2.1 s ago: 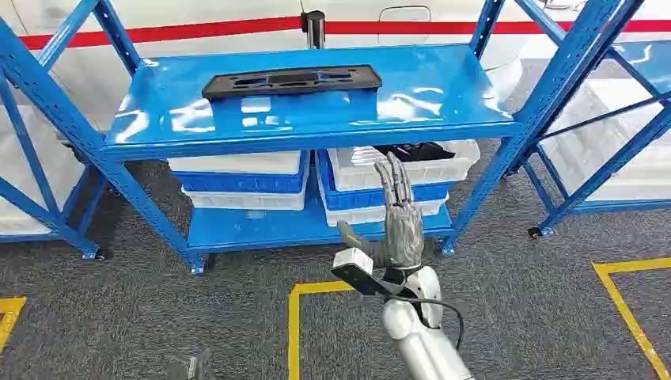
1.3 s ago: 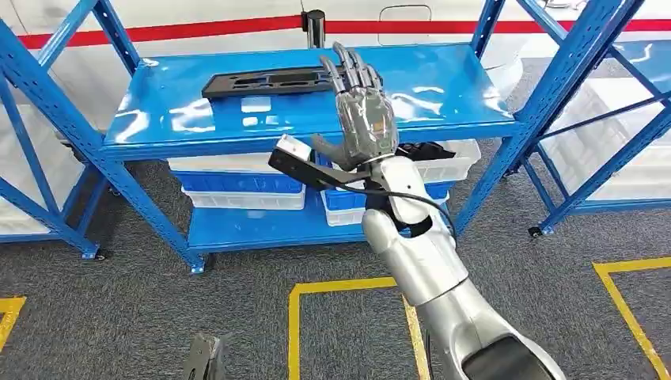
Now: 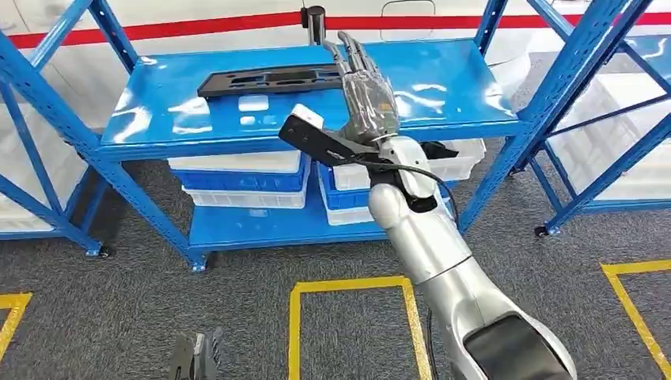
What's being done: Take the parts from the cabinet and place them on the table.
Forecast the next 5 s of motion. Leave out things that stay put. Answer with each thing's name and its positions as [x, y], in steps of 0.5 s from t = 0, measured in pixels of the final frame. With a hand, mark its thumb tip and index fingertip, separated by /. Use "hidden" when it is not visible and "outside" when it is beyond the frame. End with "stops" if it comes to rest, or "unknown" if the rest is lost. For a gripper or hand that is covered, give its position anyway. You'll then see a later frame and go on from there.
black plastic license plate holder: [289, 79] [291, 84] [303, 89] [297, 96] [301, 101] [315, 109] [306, 118] [302, 131] [303, 146] [292, 161] [299, 177]
right robot hand: [316, 126]/[325, 42] [310, 125]/[320, 45] [314, 132]/[323, 52] [319, 136]/[328, 60] [331, 140]/[340, 63] [332, 147]/[343, 71] [342, 156]/[353, 78] [360, 170]/[372, 91] [382, 187]/[393, 109] [367, 177]/[377, 98] [368, 186]/[379, 108]
left robot hand: [219, 330]/[202, 355] [219, 330]/[202, 355] [217, 331]/[202, 355] [224, 333]/[206, 358] [233, 331]/[213, 355] [233, 333]/[215, 357] [238, 334]/[218, 357] outside outside outside outside

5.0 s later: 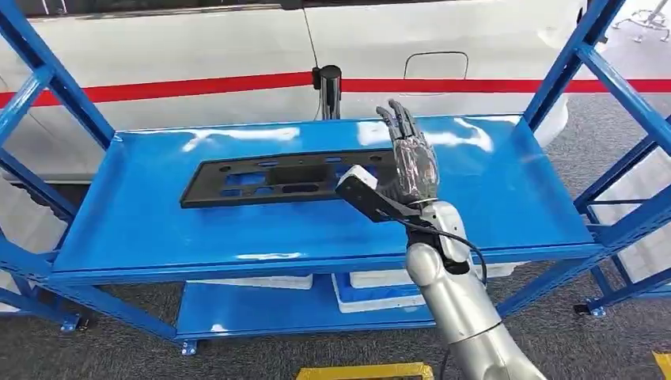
black plastic license plate holder: [299, 177] [296, 188] [299, 189] [303, 189] [306, 190] [309, 192] [311, 197] [303, 195] [306, 186] [316, 153] [349, 133]
right robot hand: [368, 186]/[379, 108] [349, 202]/[358, 130] [327, 219]/[331, 154] [321, 228]/[324, 171] [338, 223]/[347, 176] [354, 219]/[366, 181] [361, 217]/[369, 187] [371, 212]/[373, 184] [383, 203]/[382, 174] [397, 192]/[393, 163] [396, 191]/[406, 165]

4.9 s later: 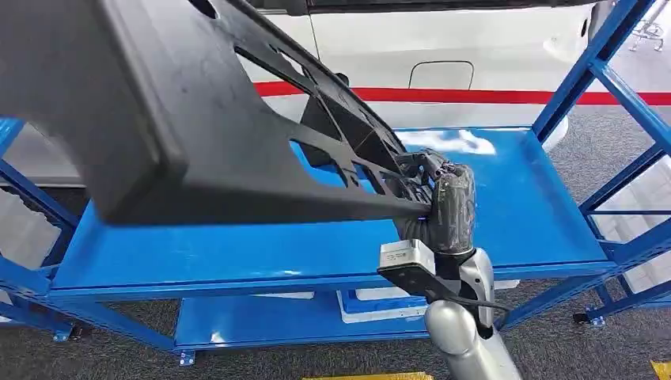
black plastic license plate holder: [330, 142] [396, 100] [365, 77] [358, 68] [380, 79] [406, 97] [420, 106] [431, 114] [437, 113] [432, 96] [405, 70]
right robot hand: [397, 192]/[401, 162] [385, 185]/[415, 170] [359, 173]/[388, 155] [353, 161]/[382, 148] [369, 168]/[398, 156] [393, 181]/[425, 170] [402, 189]/[433, 181] [410, 195]/[441, 189] [414, 194]/[444, 188] [404, 182]/[434, 174] [383, 163]/[413, 154]

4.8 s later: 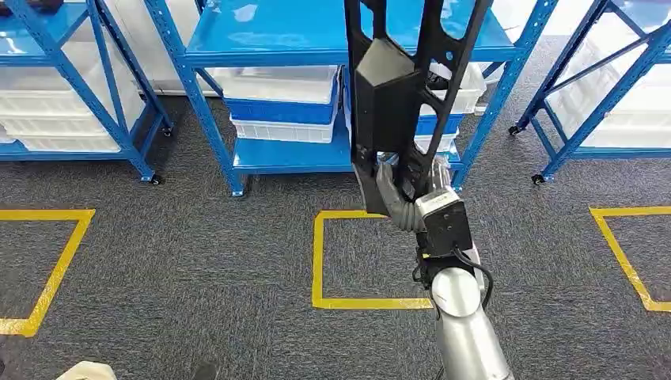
black plastic license plate holder: [407, 72] [402, 66] [397, 60] [394, 56] [396, 62] [399, 68] [405, 76] [430, 91] [435, 108] [428, 125] [427, 132]
right robot hand: [384, 165]/[414, 155] [381, 160]/[411, 152] [378, 155]/[407, 148] [376, 152]/[405, 145] [377, 155]/[406, 149] [379, 158]/[408, 152] [386, 164]/[414, 157] [412, 182]/[440, 173] [429, 192]/[454, 180] [441, 197]/[461, 181] [453, 208]/[469, 189]
left robot hand: outside outside outside [265, 358]/[237, 372] [256, 360]/[228, 373] [247, 362]/[218, 374] [240, 363]/[211, 375] outside outside outside outside

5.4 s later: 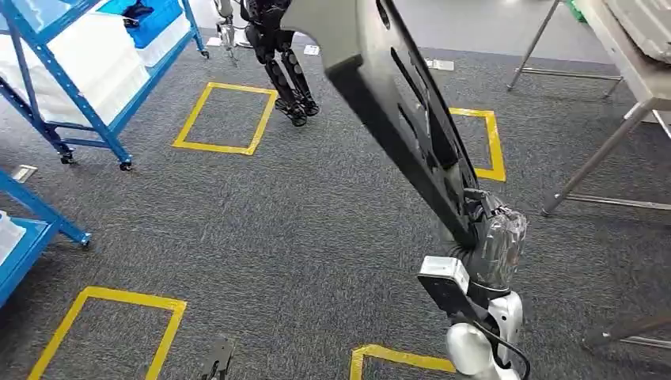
black plastic license plate holder: [424, 134] [431, 136] [427, 136] [423, 132] [410, 128] [391, 127] [371, 126] [359, 127] [355, 130] [371, 146] [395, 173]
right robot hand: [453, 215]/[470, 196] [459, 212]/[474, 193] [459, 210]/[474, 190] [456, 206]/[471, 185] [450, 197]/[463, 175] [444, 189]/[453, 164] [439, 180]/[443, 152] [433, 175]/[434, 147] [431, 176]/[429, 148] [445, 191]/[444, 166] [464, 219]/[465, 192]

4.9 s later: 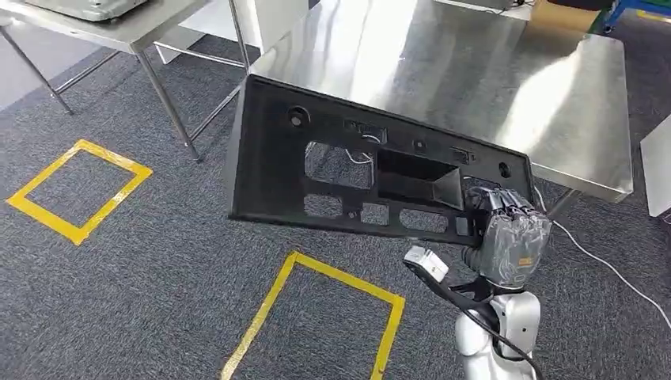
black plastic license plate holder: [399, 173] [379, 170] [372, 171] [373, 175] [374, 181] [383, 183] [401, 203] [407, 204] [410, 199] [414, 195] [411, 190]
right robot hand: [467, 220]/[469, 194] [452, 211]/[450, 185] [447, 209]/[443, 183] [448, 212]/[444, 186] [449, 215]/[445, 191] [454, 220]/[452, 195] [471, 241]/[469, 215] [477, 245]/[475, 219] [480, 244]/[477, 218] [485, 238]/[482, 214] [481, 232]/[479, 208]

